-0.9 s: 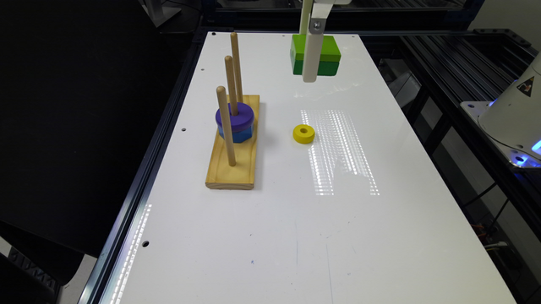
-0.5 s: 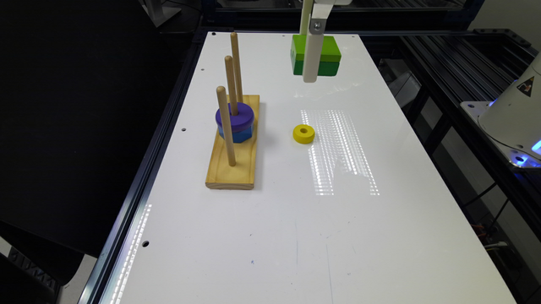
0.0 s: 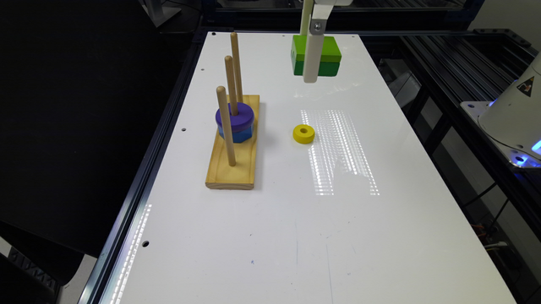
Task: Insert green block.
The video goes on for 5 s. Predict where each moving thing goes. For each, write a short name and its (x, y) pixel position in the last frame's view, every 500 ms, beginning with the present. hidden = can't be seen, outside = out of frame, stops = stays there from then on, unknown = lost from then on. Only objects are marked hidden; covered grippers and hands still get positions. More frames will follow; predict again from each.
green block: (316, 56) (316, 56) (316, 56) (314, 56) (310, 58) (305, 59) (298, 60) (274, 59) (246, 60) (234, 64) (230, 67)
gripper: (310, 62) (311, 62) (311, 62) (311, 62) (310, 62) (303, 65) (293, 66) (277, 66) (239, 65) (238, 70) (231, 71)

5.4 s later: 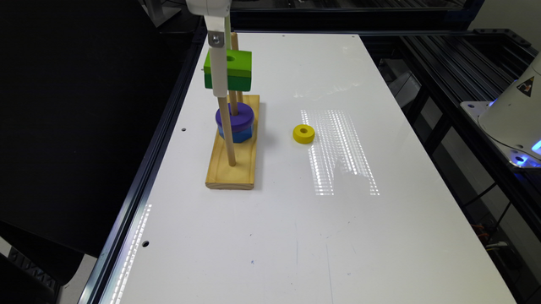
green block: (227, 70) (228, 76) (228, 78) (228, 75) (228, 74) (222, 78) (220, 79) (220, 83) (220, 88) (221, 93) (221, 99)
gripper: (230, 75) (231, 82) (230, 82) (230, 80) (230, 77) (224, 83) (223, 84) (223, 84) (223, 89) (223, 94) (223, 104)

